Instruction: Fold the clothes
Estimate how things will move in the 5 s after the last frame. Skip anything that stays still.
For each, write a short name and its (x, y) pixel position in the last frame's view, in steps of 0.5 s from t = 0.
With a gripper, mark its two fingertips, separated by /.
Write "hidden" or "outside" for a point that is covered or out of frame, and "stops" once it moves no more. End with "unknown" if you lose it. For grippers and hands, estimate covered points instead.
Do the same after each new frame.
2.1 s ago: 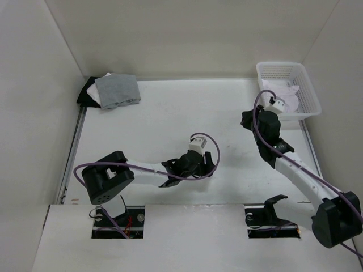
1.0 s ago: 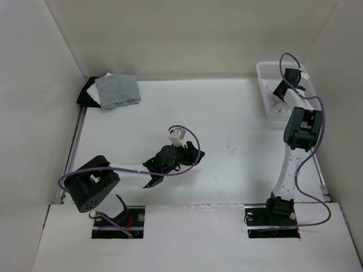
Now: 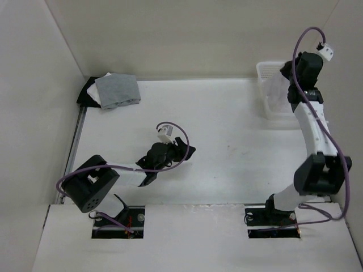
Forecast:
white tank top: (280, 92) (213, 116) (192, 151) (191, 153) (191, 153) (191, 153) (189, 152) (185, 157) (180, 162) (175, 162) (173, 143)
robot's left gripper: (187, 148)/(194, 148) (171, 137)/(178, 135) (144, 146)/(150, 142) (168, 157)/(176, 156) (160, 164)/(168, 163) (166, 162)/(169, 161) (161, 150)/(162, 149) (161, 131)/(162, 130) (134, 117)/(135, 116) (133, 137)/(134, 136) (135, 141)/(137, 140)
robot's right gripper: (287, 63)/(287, 63) (241, 72)/(241, 72) (209, 122)/(213, 124) (211, 148)/(212, 148) (209, 155)/(211, 155) (209, 157)/(215, 159) (206, 145)/(212, 147) (207, 129)/(207, 129) (207, 151)/(208, 151) (206, 170)/(216, 171) (198, 115)/(201, 116)

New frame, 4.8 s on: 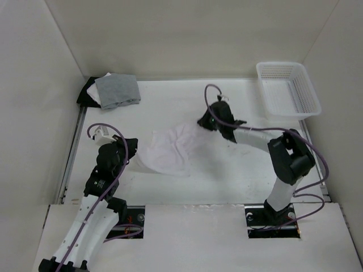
white tank top: (171, 148) (177, 134) (178, 129) (178, 129) (181, 128) (183, 128) (179, 144) (181, 81) (183, 81) (177, 125) (176, 132)
robot's left gripper: (135, 140)/(136, 139) (141, 151)/(142, 150) (138, 148)/(139, 147) (138, 147)/(140, 146) (137, 127)/(138, 126) (83, 95)/(84, 95) (127, 77)/(128, 76) (109, 35)/(111, 33) (134, 113)/(136, 112) (132, 153)/(133, 152) (128, 118)/(130, 117)
robot's right gripper: (198, 122)/(200, 123) (202, 135)/(207, 135) (204, 139)/(208, 139) (204, 138)/(204, 138) (219, 117)/(219, 117) (285, 88)/(285, 88) (228, 78)/(228, 78) (247, 25)/(247, 25) (233, 123)/(233, 123) (219, 186)/(219, 186) (218, 109)/(218, 109)

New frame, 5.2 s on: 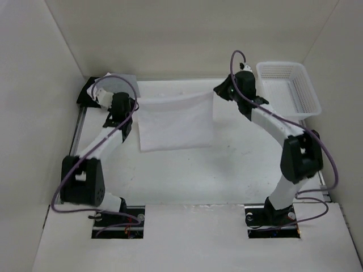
white tank top: (176, 122) (178, 119) (178, 119) (178, 119) (178, 119) (180, 133) (186, 156) (188, 155) (186, 142) (188, 148) (188, 151)
robot's left gripper: (128, 101)/(130, 99) (138, 116)/(143, 111) (135, 150)/(140, 144) (139, 145)/(141, 143) (140, 144)/(141, 142) (140, 129)/(141, 128) (134, 125)/(135, 125) (142, 127)/(144, 126) (144, 118)/(145, 117) (145, 143)/(146, 142) (141, 159)/(145, 156)
robot's right gripper: (215, 89)/(215, 89) (211, 119)/(213, 120) (212, 138)/(215, 139) (211, 140)/(216, 143) (210, 141)/(210, 141) (217, 133)/(217, 133) (242, 131)/(242, 131) (225, 124)/(225, 124) (227, 120)/(227, 120) (226, 148)/(226, 148) (225, 160)/(231, 163)

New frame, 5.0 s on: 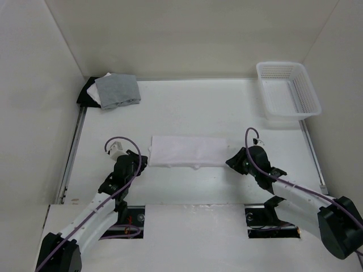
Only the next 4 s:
robot's left gripper: (142, 159)/(145, 156) (143, 153)/(147, 150) (149, 148)/(152, 145) (154, 146)/(157, 143) (145, 139)/(149, 137) (171, 147)/(175, 146) (178, 140)/(181, 139) (172, 128)/(176, 126) (159, 145)/(167, 142)
robot's right gripper: (226, 162)/(229, 163) (224, 153)/(227, 156) (225, 148)/(225, 148) (205, 135)/(205, 135) (169, 150)/(177, 149) (191, 144)/(191, 144) (191, 158)/(191, 158) (190, 159)/(193, 159) (218, 126)/(226, 129)

